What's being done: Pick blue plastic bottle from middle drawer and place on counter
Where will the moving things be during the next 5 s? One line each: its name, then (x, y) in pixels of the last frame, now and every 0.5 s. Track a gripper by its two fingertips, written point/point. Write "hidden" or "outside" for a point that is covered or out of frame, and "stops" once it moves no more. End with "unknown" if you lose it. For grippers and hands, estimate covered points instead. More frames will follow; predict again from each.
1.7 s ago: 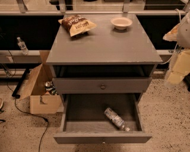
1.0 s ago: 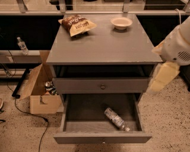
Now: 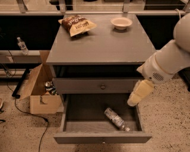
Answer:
robot gripper with yellow fingers: (130, 104)/(137, 70) (117, 113)/(127, 83) (114, 117)/(124, 89) (115, 119)/(125, 91) (115, 120)/(124, 94) (114, 119)/(123, 97) (111, 121)/(122, 99) (109, 122)/(119, 102) (107, 123)/(118, 104) (107, 124)/(116, 106) (106, 125)/(115, 108)

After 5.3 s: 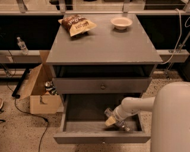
clear plastic bottle with blue label: (116, 119) (114, 121) (113, 120) (117, 113) (124, 107) (126, 104) (133, 94) (140, 83) (141, 76) (141, 67) (138, 60)
robot gripper with yellow fingers: (106, 125)/(115, 109) (106, 124)/(111, 115) (106, 121)/(112, 113) (111, 116)/(116, 105) (117, 111)/(122, 98) (119, 108)/(124, 95) (126, 100)/(131, 85) (133, 89)/(137, 73) (134, 83)/(138, 66) (134, 75)/(137, 59) (131, 68)/(132, 52)

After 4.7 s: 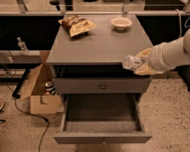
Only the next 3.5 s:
clear plastic bottle with blue label: (141, 65) (136, 58) (131, 51) (127, 45) (125, 43) (124, 44) (124, 45) (124, 46)
robot gripper with yellow fingers: (134, 73)/(136, 56) (129, 66)/(130, 50) (124, 58)/(124, 45) (121, 52)/(120, 39) (119, 49)/(119, 36) (118, 51)/(117, 38) (118, 52)/(119, 36) (120, 53)/(121, 34)

